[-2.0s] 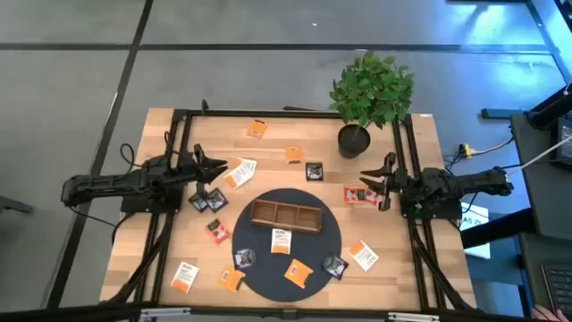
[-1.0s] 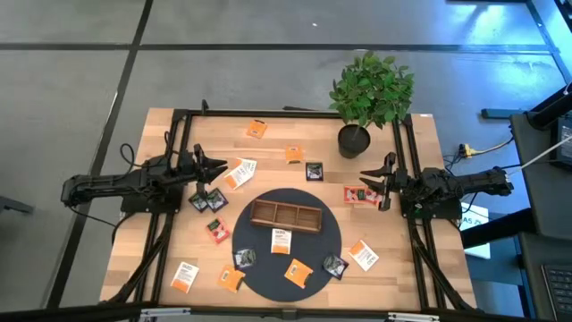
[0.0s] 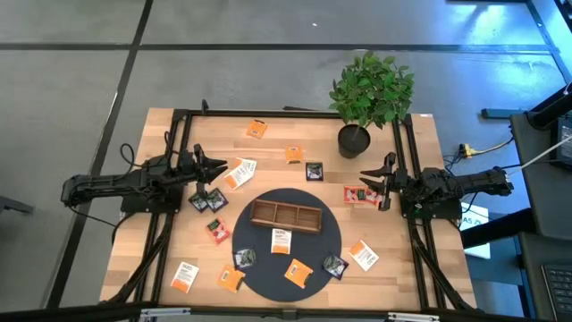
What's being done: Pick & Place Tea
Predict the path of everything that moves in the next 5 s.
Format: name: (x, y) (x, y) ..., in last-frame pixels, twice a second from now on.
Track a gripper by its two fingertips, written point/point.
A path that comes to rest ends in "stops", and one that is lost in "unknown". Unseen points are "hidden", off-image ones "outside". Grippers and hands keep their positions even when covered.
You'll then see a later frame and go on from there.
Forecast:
robot's right gripper: (360, 178)/(360, 173) (360, 178)/(360, 173) (366, 171)/(365, 168) (370, 165)/(369, 162) (375, 161)/(372, 154) (362, 159)/(365, 154) (355, 188)/(362, 186) (353, 196)/(361, 194) (355, 197)/(367, 195) stops

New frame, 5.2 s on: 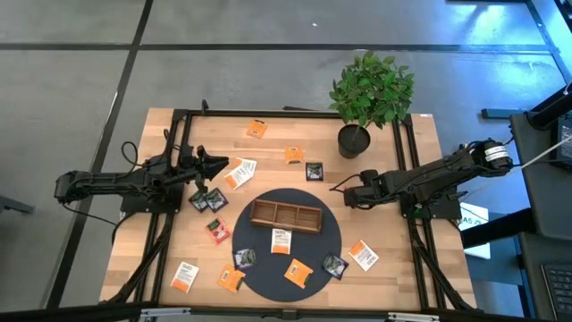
red tea packet: hidden (355, 194) (355, 194) (355, 194) (355, 195) (353, 199) (348, 201) (342, 202) (336, 201) (330, 200) (327, 198)
robot's left gripper: (229, 159)/(230, 162) (229, 158)/(230, 162) (229, 158)/(230, 162) (229, 157)/(229, 161) (229, 156)/(229, 159) (229, 156)/(229, 160) (229, 158)/(230, 161) (254, 171)/(254, 174) (289, 177)/(290, 179) (311, 180)/(312, 183) (314, 186)/(315, 189)
robot's right gripper: (357, 198)/(367, 197) (357, 197)/(366, 196) (359, 197)/(364, 197) (362, 197)/(365, 197) (364, 197)/(365, 197) (362, 196)/(362, 196) (359, 196)/(359, 196) (352, 194)/(352, 194) (344, 194)/(344, 194) (339, 193)/(339, 193) (333, 193)/(333, 193)

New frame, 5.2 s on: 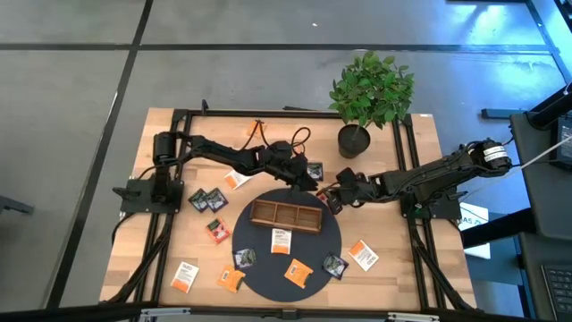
red tea packet: (325, 198) (318, 198) (318, 198) (317, 198) (316, 198) (316, 199) (316, 199) (316, 199) (315, 181) (314, 183) (310, 201)
robot's left gripper: (318, 186)/(318, 190) (317, 190)/(316, 194) (315, 199)/(314, 203) (314, 196)/(314, 196) (313, 196)/(313, 196) (313, 197)/(313, 197) (312, 197)/(312, 197) (313, 196)/(313, 196) (311, 155)/(311, 155) (290, 152)/(290, 153) (291, 162)/(291, 163)
robot's right gripper: (331, 192)/(331, 192) (325, 190)/(325, 190) (326, 194)/(327, 193) (325, 191)/(333, 188) (324, 193)/(333, 190) (320, 198)/(329, 195) (322, 198)/(328, 197) (326, 199)/(326, 199) (323, 179)/(323, 179) (322, 183)/(322, 183) (315, 205)/(315, 205)

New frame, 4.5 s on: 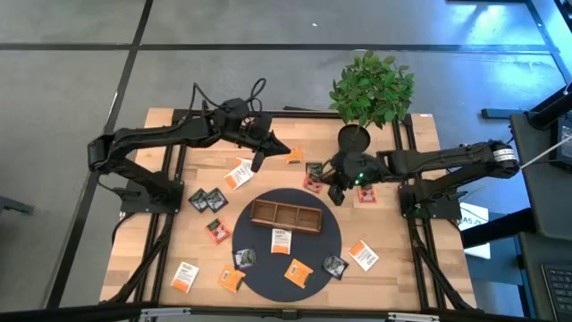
red tea packet: (314, 183) (310, 201) (308, 213) stops
red tea packet: (366, 192) hidden hidden hidden hidden hidden hidden hidden hidden (338, 198) hidden
robot's left gripper: (290, 152)/(290, 153) (291, 162)/(291, 163) (291, 162)/(291, 163) (291, 162)/(291, 162) (292, 164)/(292, 164) (301, 169)/(301, 170) (302, 170)/(302, 171) (302, 170)/(302, 171) (302, 170)/(302, 171) (306, 170)/(306, 170) (317, 182)/(317, 182)
robot's right gripper: (322, 183)/(322, 183) (315, 205)/(315, 205) (314, 208)/(315, 207) (321, 201)/(324, 196) (363, 185)/(368, 184) (358, 188)/(370, 183) (361, 196)/(370, 193) (360, 199)/(367, 197) (346, 214)/(352, 211) (337, 203)/(342, 199) (330, 197)/(335, 192)

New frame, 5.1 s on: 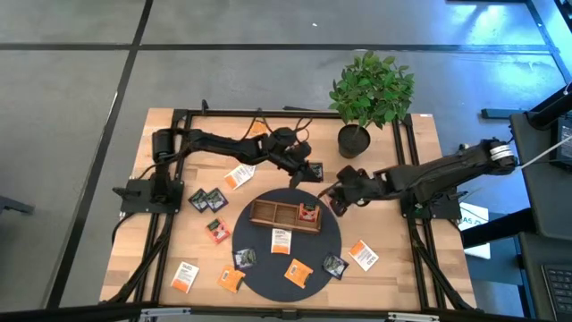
robot's left gripper: (322, 182)/(322, 182) (336, 194)/(336, 194) (330, 195)/(330, 195) (325, 194)/(325, 194) (325, 194)/(325, 194) (325, 194)/(325, 195) (325, 196)/(325, 196) (327, 195)/(327, 195) stops
robot's right gripper: (329, 195)/(334, 190) (347, 193)/(353, 190) (346, 196)/(351, 193) (342, 202)/(347, 200) (342, 203)/(351, 202) (341, 205)/(351, 207) (340, 199)/(349, 203) (337, 197)/(344, 199) (339, 199)/(345, 201) (336, 202)/(341, 202) (339, 200)/(340, 200)

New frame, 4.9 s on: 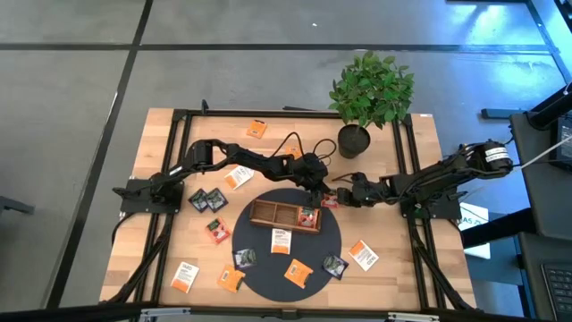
red tea packet: (330, 199) (330, 197) (326, 193) (323, 190) (323, 189) (323, 188) (322, 188) (319, 189) (316, 193) (308, 212) (308, 216)
robot's left gripper: (329, 192)/(329, 192) (331, 181)/(331, 181) (330, 171)/(330, 171) (321, 174)/(322, 177) (323, 174)/(324, 178) (321, 174)/(322, 179) (323, 183)/(322, 188) (323, 185)/(323, 186) (320, 189)/(320, 189) (309, 203)/(309, 203) (314, 207)/(314, 207)
robot's right gripper: (339, 201)/(340, 201) (339, 197)/(339, 197) (332, 189)/(332, 189) (332, 187)/(332, 187) (330, 187)/(330, 187) (330, 187)/(330, 187) (330, 185)/(330, 185) (330, 185)/(330, 185) (329, 182)/(330, 181) (343, 178)/(344, 178) (344, 180)/(345, 179)

